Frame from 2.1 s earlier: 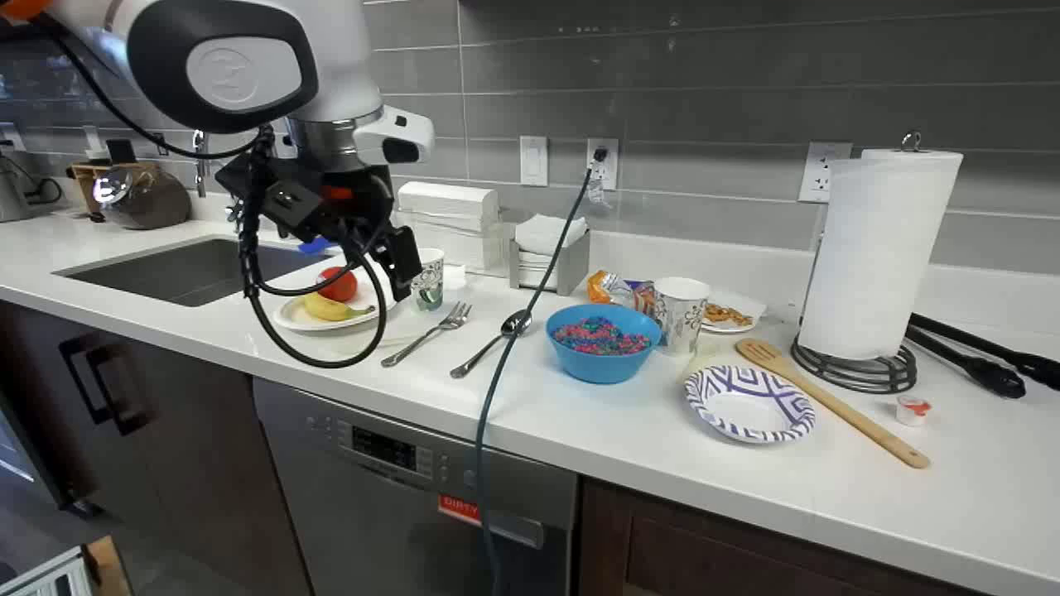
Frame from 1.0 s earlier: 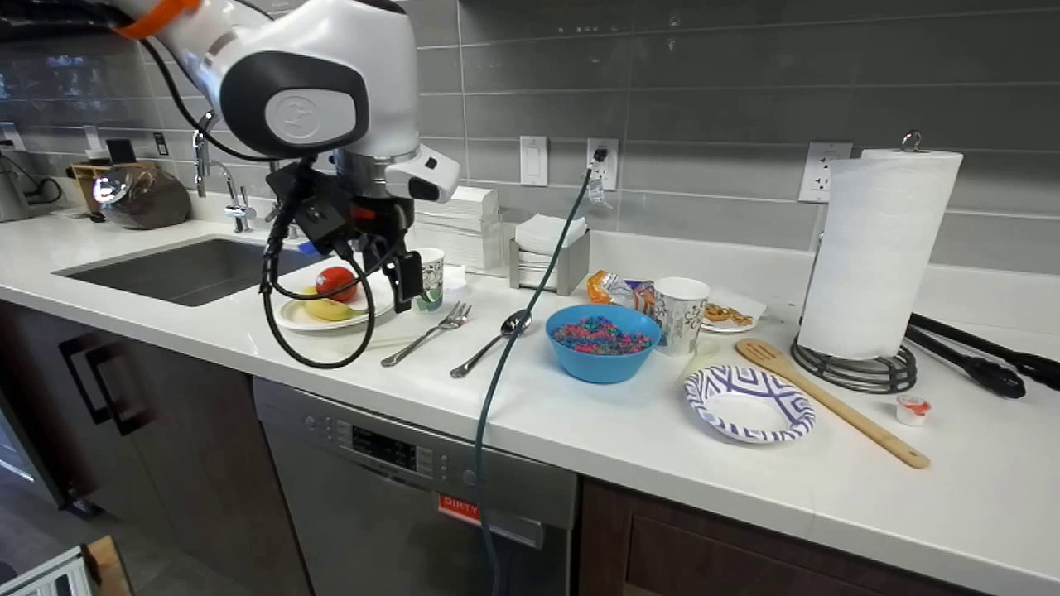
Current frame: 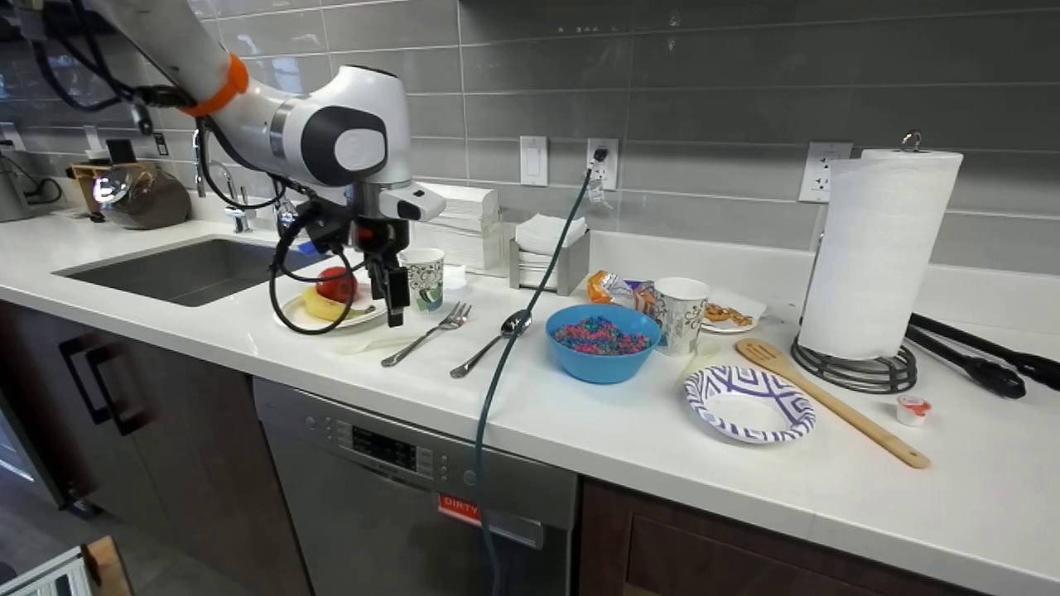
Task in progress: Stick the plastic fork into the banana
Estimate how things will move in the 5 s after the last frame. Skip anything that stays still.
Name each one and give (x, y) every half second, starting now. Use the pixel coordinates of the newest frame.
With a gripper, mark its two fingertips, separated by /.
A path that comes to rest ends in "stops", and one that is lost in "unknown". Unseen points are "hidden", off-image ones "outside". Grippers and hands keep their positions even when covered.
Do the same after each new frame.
white plastic fork: (374, 344) (374, 344) (374, 344) (374, 344) (374, 344) (374, 344) (374, 344) (374, 344) (374, 344) (370, 338) (350, 307)
gripper: (396, 325)/(380, 301) (392, 324)/(375, 299) (380, 329)/(367, 303) (369, 340)/(363, 314) (370, 348)/(366, 323) (383, 351)/(378, 333) (383, 348)/(378, 331) (384, 350)/(380, 333) (374, 347)/(371, 331) (371, 342)/(370, 338) (347, 311)/(347, 309)

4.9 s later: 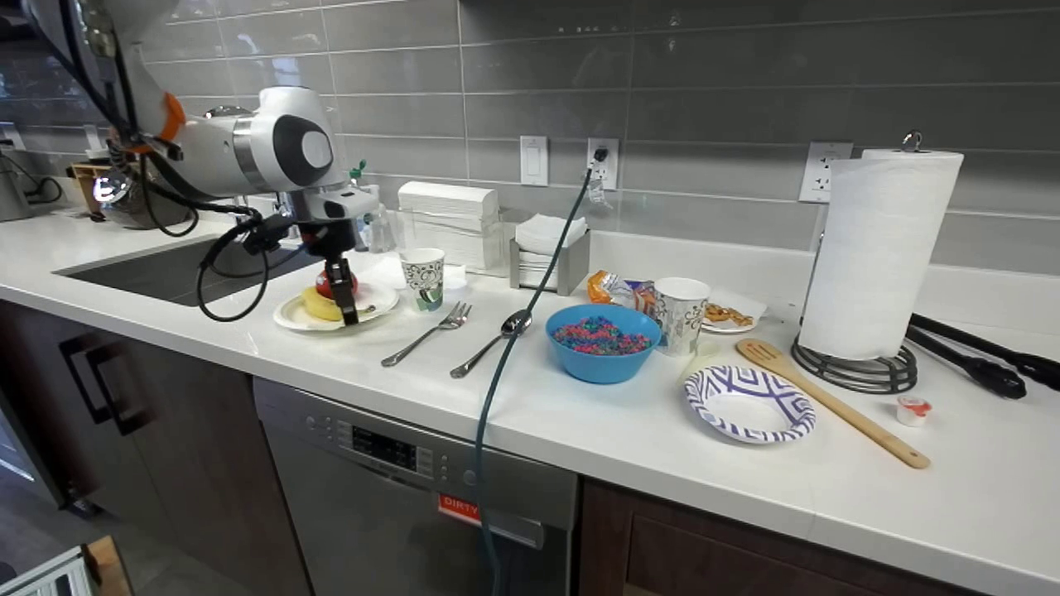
white plastic fork: (354, 320) (339, 271) (339, 262) (342, 242) (324, 222) (317, 226) (321, 230) (328, 242) (334, 243) (334, 250) (332, 256)
gripper: (354, 324)/(354, 321) (341, 271)/(340, 271) (342, 262)/(339, 262) (350, 245)/(347, 246) (330, 220)/(325, 220) (321, 230)/(315, 230) (323, 233)/(317, 233) (337, 244)/(333, 246) (339, 237)/(335, 239) (338, 252)/(334, 254) (336, 256)/(332, 258)

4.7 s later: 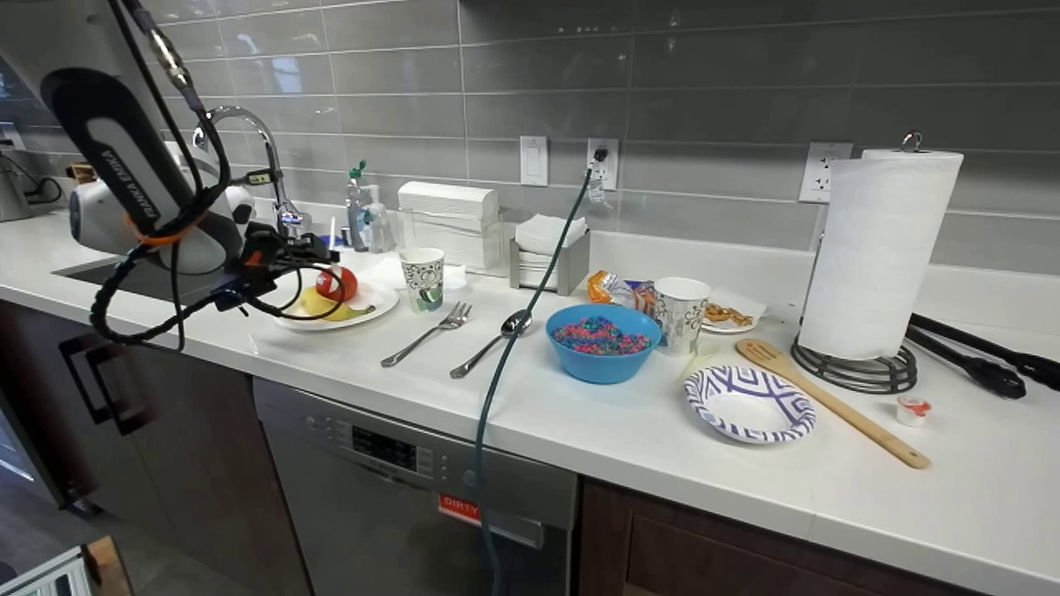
white plastic fork: (333, 255) (331, 257) (328, 258) (326, 262) (324, 264) (322, 265) (321, 268) (323, 272) (324, 273) stops
gripper: (336, 256)/(332, 257) (336, 255)/(331, 257) (334, 255)/(330, 258) (332, 261)/(329, 264) (332, 261)/(329, 264) (328, 263)/(325, 266) (327, 268)/(324, 270) (328, 272)/(325, 273) (329, 275)/(326, 276) stops

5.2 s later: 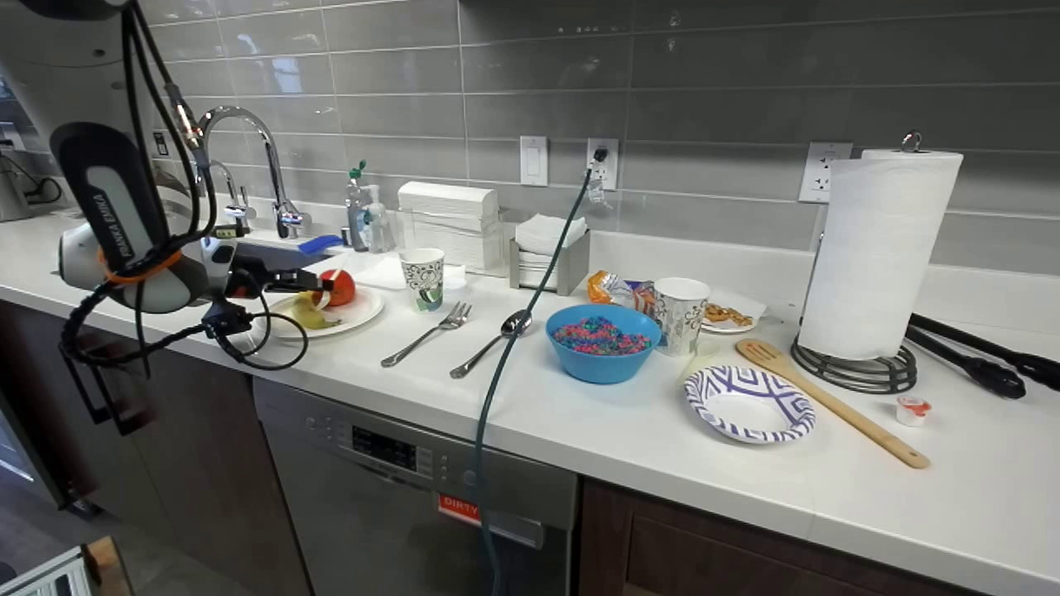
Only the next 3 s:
gripper: (330, 283)/(327, 284) (330, 285)/(327, 286) (330, 288)/(326, 288) (328, 301)/(315, 299) (328, 292)/(305, 289) (314, 262)/(286, 253) (279, 248)/(244, 235)

